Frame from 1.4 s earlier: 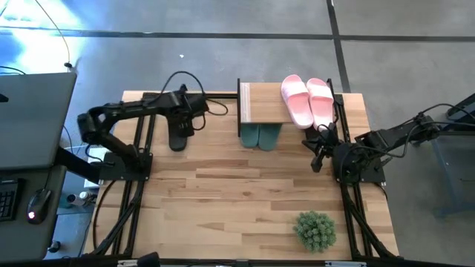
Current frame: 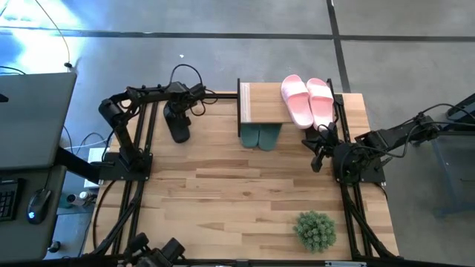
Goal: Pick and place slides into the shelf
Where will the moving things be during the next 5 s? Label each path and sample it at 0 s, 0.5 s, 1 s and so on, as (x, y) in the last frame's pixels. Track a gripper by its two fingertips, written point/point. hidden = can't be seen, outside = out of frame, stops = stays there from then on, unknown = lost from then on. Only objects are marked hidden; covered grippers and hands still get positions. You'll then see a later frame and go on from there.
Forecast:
black slide: (177, 122) (194, 132) (211, 141) (227, 152) (241, 164) (256, 176) (260, 180) stops
robot's left gripper: (174, 111)/(174, 112) (180, 118)/(180, 118) (203, 122)/(203, 122) (249, 138)/(249, 138) (265, 156)/(265, 156) (270, 169)/(270, 169) (270, 171)/(270, 171) (272, 174)/(268, 180) (270, 172)/(263, 182) (256, 169)/(251, 180) (235, 154)/(232, 162)

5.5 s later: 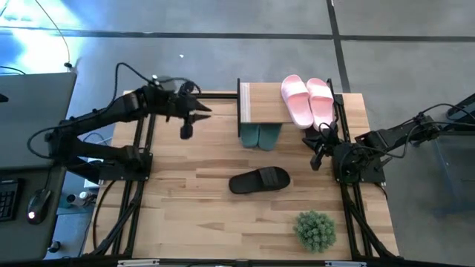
black slide: (259, 180) (259, 180) (259, 180) (259, 180) (259, 180) (259, 180) (259, 180) (259, 180) (259, 180) (266, 173) (273, 165)
robot's left gripper: (212, 112)/(212, 117) (219, 111)/(219, 115) (229, 112)/(228, 115) (232, 112)/(232, 115) (232, 110)/(232, 113) (230, 106)/(230, 109) stops
robot's right gripper: (302, 140)/(302, 140) (299, 138)/(299, 138) (291, 140)/(291, 140) (277, 149)/(277, 149) (260, 163)/(266, 159) (260, 178)/(266, 175) (261, 181)/(266, 177) (262, 182)/(266, 179) (263, 179)/(264, 179) (264, 178)/(264, 178) (276, 158)/(276, 158)

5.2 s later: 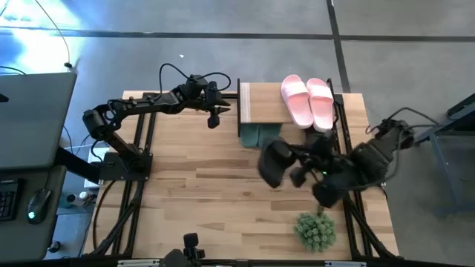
black slide: (275, 162) (287, 171) (293, 176) (289, 166) (289, 155) (288, 148) stops
robot's right gripper: (289, 147)/(289, 147) (293, 164)/(293, 164) (301, 164)/(301, 164) (291, 159)/(291, 159) (294, 147)/(294, 147) (291, 140)/(291, 140) (292, 137)/(292, 136) (294, 139)/(295, 135) (294, 141)/(296, 137) (283, 160)/(283, 159) (273, 176)/(273, 176)

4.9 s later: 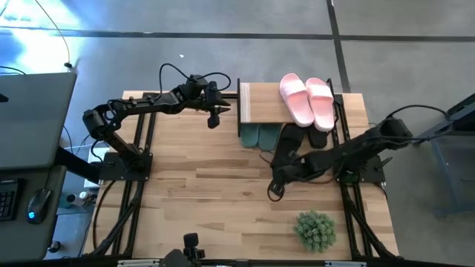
black slide: (287, 146) (288, 146) (289, 143) (291, 135) (292, 129) stops
robot's right gripper: (274, 173)/(274, 173) (276, 173)/(276, 173) (287, 169)/(287, 169) (292, 159)/(292, 159) (294, 152)/(294, 152) (295, 146)/(295, 146) (295, 149)/(295, 149) (296, 156)/(296, 156) (303, 160)/(303, 160) (292, 162)/(292, 162) (293, 152)/(293, 152)

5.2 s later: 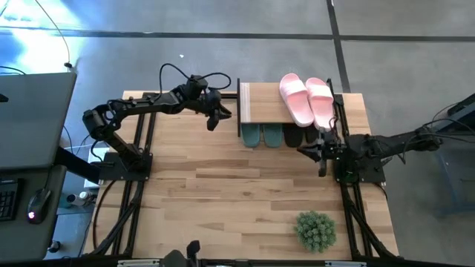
robot's left gripper: (231, 114)/(231, 116) (217, 100)/(216, 104) (185, 111)/(183, 116) (149, 119)/(148, 124) (149, 130)/(148, 135) (151, 137)/(150, 141) (173, 131)/(172, 135) (181, 130)/(181, 133) stops
robot's right gripper: (296, 149)/(296, 149) (307, 142)/(307, 142) (313, 140)/(313, 140) (313, 139)/(313, 139) (317, 141)/(317, 141) (316, 141)/(316, 141) (306, 151)/(306, 151) (301, 152)/(301, 152) stops

